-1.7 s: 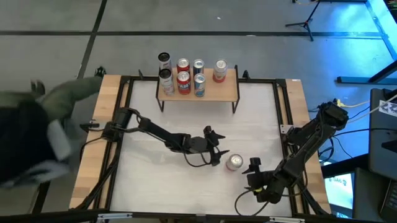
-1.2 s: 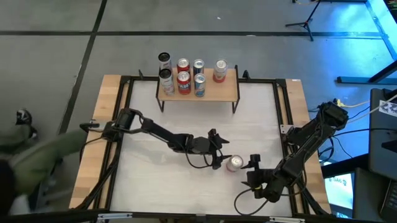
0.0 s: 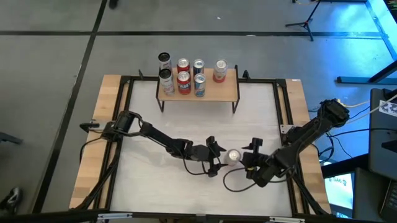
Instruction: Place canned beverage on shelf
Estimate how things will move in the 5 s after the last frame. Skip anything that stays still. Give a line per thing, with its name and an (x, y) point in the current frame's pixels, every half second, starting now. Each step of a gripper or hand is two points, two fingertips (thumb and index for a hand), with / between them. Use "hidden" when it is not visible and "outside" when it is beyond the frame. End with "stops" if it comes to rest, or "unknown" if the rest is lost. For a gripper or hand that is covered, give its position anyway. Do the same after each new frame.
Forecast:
hand on the right: outside outside outside outside (80, 79)/(86, 80) (50, 120)/(57, 120) (42, 168)/(49, 166) outside outside outside outside
robot's left gripper: (227, 151)/(229, 164) (218, 155)/(219, 168) stops
robot's right gripper: (239, 161)/(241, 149) (243, 166)/(244, 153) (238, 166)/(238, 150) (237, 167)/(236, 152) (234, 163)/(234, 149) (233, 162)/(232, 149) (231, 163)/(231, 149) (231, 163)/(231, 149) (231, 163)/(231, 146) (232, 163)/(232, 148) (231, 161)/(231, 150)

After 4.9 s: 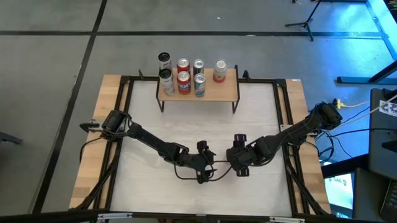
robot's left gripper: (216, 155)/(217, 169) (215, 158)/(216, 172) (211, 158)/(213, 172) (210, 156)/(211, 170) (210, 153)/(211, 166) (207, 148)/(208, 162) (185, 127)/(189, 141) (172, 121)/(174, 134) (167, 115)/(169, 127) (163, 116)/(164, 128) (162, 117)/(163, 126)
robot's right gripper: (231, 162)/(231, 150) (228, 150)/(227, 137) (221, 104)/(225, 92) (219, 92)/(223, 81) (218, 94)/(223, 79) (230, 89)/(234, 76) (242, 89)/(247, 75) (239, 100)/(243, 87) (238, 115)/(239, 102) (243, 117)/(245, 105) (245, 117)/(247, 108)

